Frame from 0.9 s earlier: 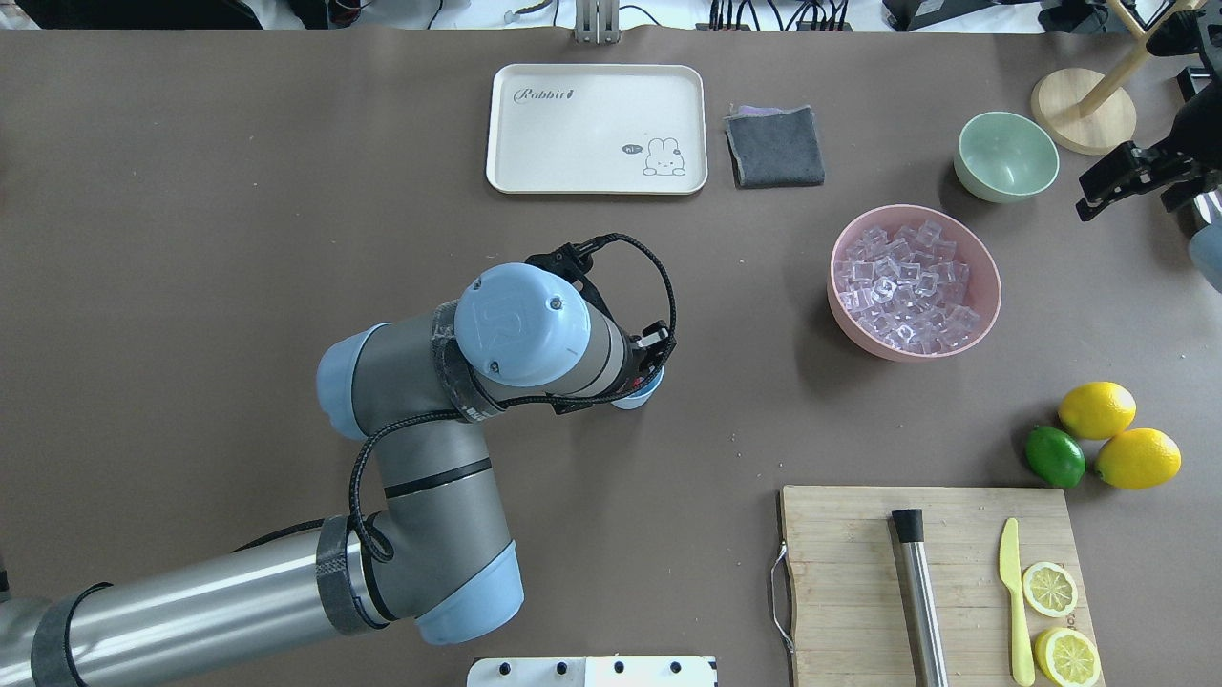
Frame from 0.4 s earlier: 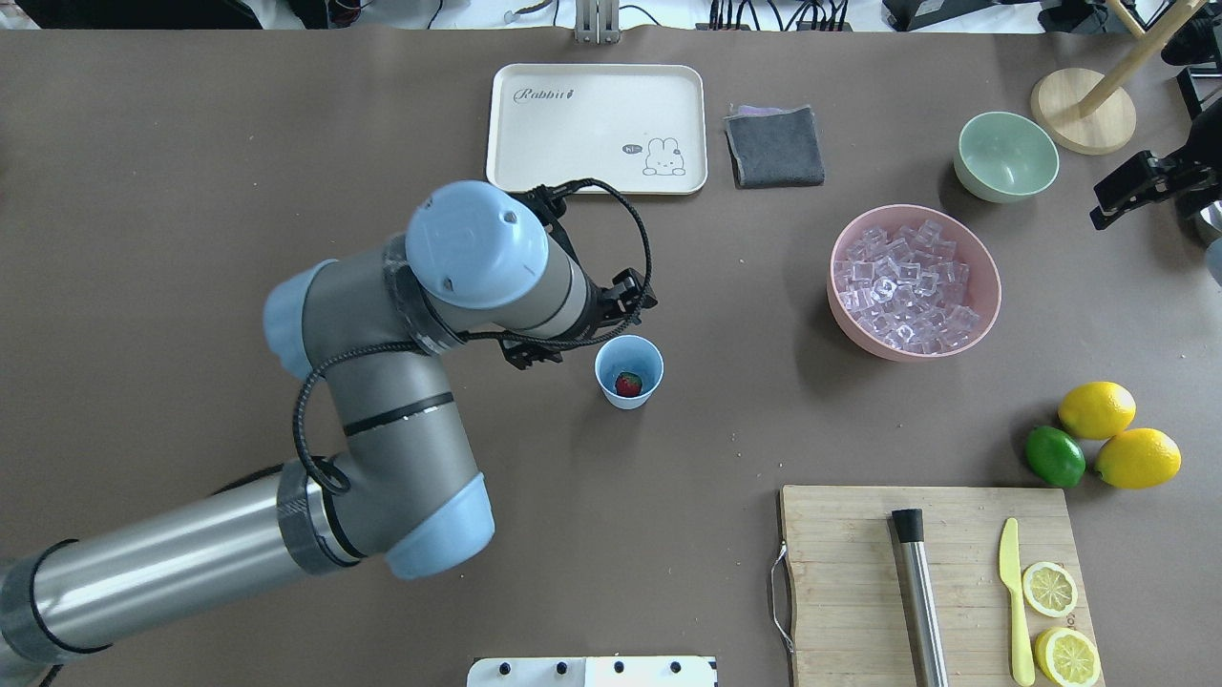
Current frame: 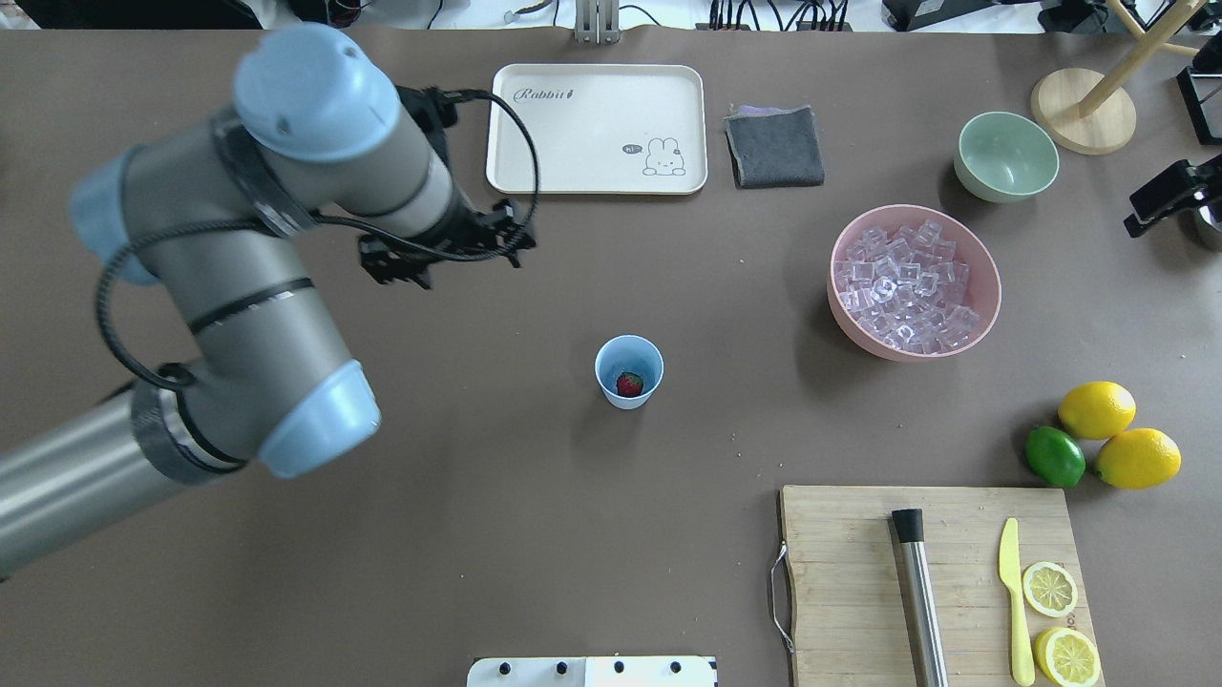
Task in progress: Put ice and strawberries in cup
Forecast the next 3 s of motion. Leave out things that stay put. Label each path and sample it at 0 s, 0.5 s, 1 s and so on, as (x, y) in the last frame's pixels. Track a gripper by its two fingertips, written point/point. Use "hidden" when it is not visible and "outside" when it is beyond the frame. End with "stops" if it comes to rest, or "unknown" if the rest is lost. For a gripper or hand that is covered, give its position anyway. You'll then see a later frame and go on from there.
robot's left gripper: (369, 257)/(453, 246) (74, 163)/(166, 181) outside outside outside stops
robot's right gripper: (1150, 235)/outside outside outside outside stops

